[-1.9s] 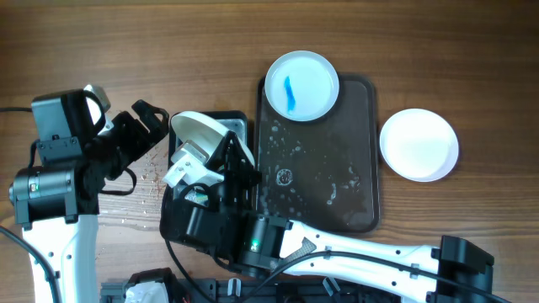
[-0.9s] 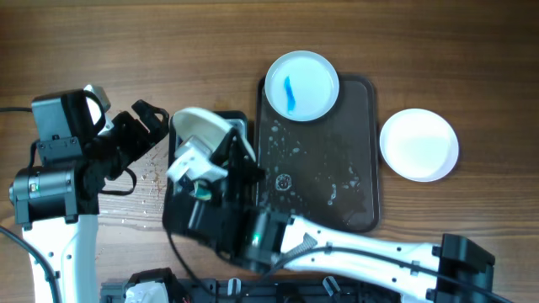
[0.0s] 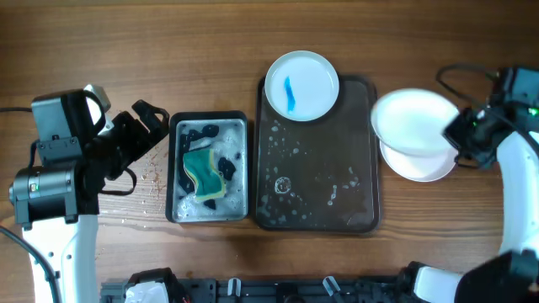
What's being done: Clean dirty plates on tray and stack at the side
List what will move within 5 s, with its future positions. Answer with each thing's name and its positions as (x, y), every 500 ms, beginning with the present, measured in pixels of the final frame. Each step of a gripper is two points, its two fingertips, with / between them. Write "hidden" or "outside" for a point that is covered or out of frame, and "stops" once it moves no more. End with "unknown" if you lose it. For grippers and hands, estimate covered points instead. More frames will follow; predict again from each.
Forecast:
white plate: (415, 122) (419, 144) stops
white plate: (302, 86) (302, 86) (302, 86) (299, 99) (305, 131) (307, 139) (313, 146) (317, 160) (314, 168) stops
robot's left gripper: (132, 144)/(166, 115) (132, 144)/(166, 115) (132, 144)/(166, 115) (132, 144)/(166, 115) (132, 144)/(166, 115) (132, 144)/(166, 115) (132, 143)/(166, 114) (137, 153)/(171, 123) (185, 179)/(205, 168) (213, 186)/(213, 186) (183, 166)/(195, 162)
robot's right gripper: (454, 140)/(455, 140) (423, 136)/(444, 152) (329, 92)/(356, 86) (336, 91)/(336, 91) (363, 118)/(363, 118) (339, 119)/(358, 117) (342, 139)/(342, 139) (346, 173)/(354, 176) (346, 156)/(358, 157) (346, 165)/(357, 166) (346, 165)/(357, 166)

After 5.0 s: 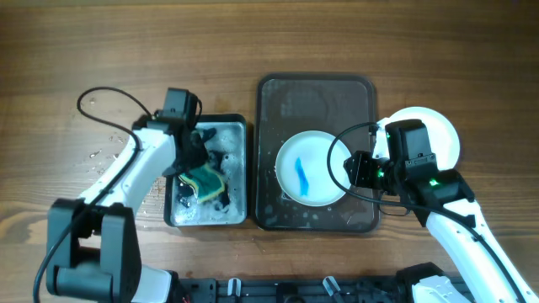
green and yellow sponge: (202, 178) (206, 176) (206, 175) (205, 173) (204, 172) (203, 174) (203, 174) (201, 177) (231, 155) (265, 148) (285, 160)
robot's left gripper: (183, 166)/(195, 162) (191, 157)/(204, 154) (192, 173)/(208, 167) (188, 171)/(213, 162) (201, 162)/(201, 162) (198, 152)/(198, 152) (194, 168)/(208, 165) (203, 168)/(203, 168) (209, 134)/(209, 134) (303, 153)/(303, 153) (276, 151)/(276, 151)
robot's right gripper: (346, 165)/(357, 166) (346, 165)/(357, 166) (345, 165)/(357, 166) (353, 161)/(365, 163) (348, 168)/(360, 171) (338, 167)/(358, 170) (335, 167)/(356, 169) (335, 167)/(356, 169) (344, 167)/(345, 167) (344, 168)/(344, 168) (339, 169)/(339, 169)

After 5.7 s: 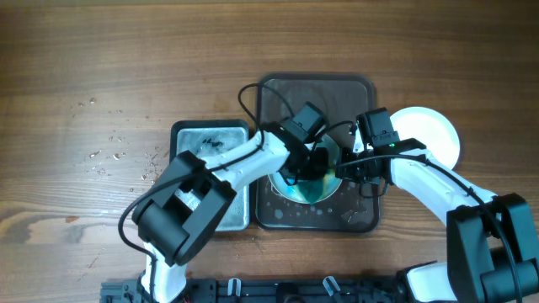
white plate: (306, 167) (306, 161) (306, 160) (305, 165) (305, 162) (306, 162) (305, 164) (310, 164) (315, 164) (271, 156) (216, 145)
green and yellow sponge: (314, 178) (297, 165) (293, 163) (307, 176) (280, 161) (321, 163) (286, 168) (250, 178) (215, 187) (208, 188) (208, 188)
robot's left gripper: (321, 177)/(322, 177) (275, 161)/(275, 161) (321, 156)/(322, 156) (315, 175)/(315, 175) (275, 156)/(275, 157) (333, 161)/(333, 161) (289, 166)/(289, 166) (251, 145)/(251, 145) (202, 176)/(213, 173) (146, 145)/(182, 123) (124, 151)/(161, 129)
robot's right gripper: (341, 171)/(341, 171) (340, 171)/(341, 171) (341, 171)/(341, 171) (341, 171)/(341, 171) (340, 171)/(341, 171) (340, 171)/(341, 171) (340, 171)/(341, 171) (340, 171)/(341, 171) (351, 180)/(351, 180) (309, 142)/(309, 142) (258, 133)/(259, 133)

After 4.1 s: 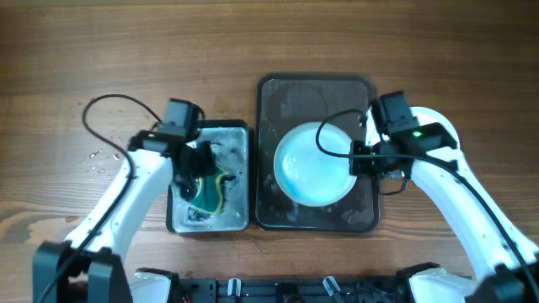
white plate: (316, 164) (260, 153) (216, 146) (216, 151) (216, 152) (225, 144) (236, 135) (247, 126) (384, 102) (420, 145) (420, 143)
robot's left gripper: (195, 172)/(213, 167) (136, 145)/(172, 122) (124, 151)/(161, 129) stops
robot's right gripper: (355, 167)/(356, 167) (286, 135)/(286, 135) (256, 135)/(256, 135) (250, 142)/(250, 142) (250, 140)/(251, 140) (239, 136)/(239, 136) (240, 136)/(240, 136) (276, 117)/(276, 117) (447, 120)/(447, 120) (443, 140)/(456, 154) (340, 198)/(367, 177)

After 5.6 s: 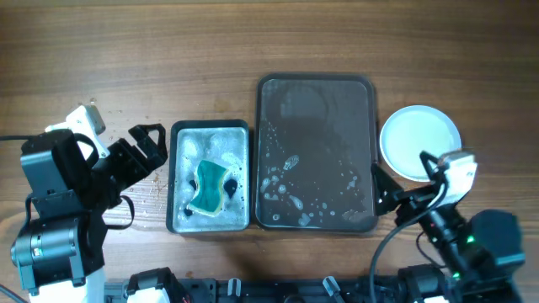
robot's left gripper: (123, 151)/(161, 129) (123, 151)/(161, 129) (123, 151)/(161, 129) (138, 154)/(179, 141) (158, 155)/(200, 166) (171, 160)/(210, 169) stops
robot's right gripper: (375, 165)/(421, 153) (370, 159)/(414, 149) (367, 162)/(409, 153) stops

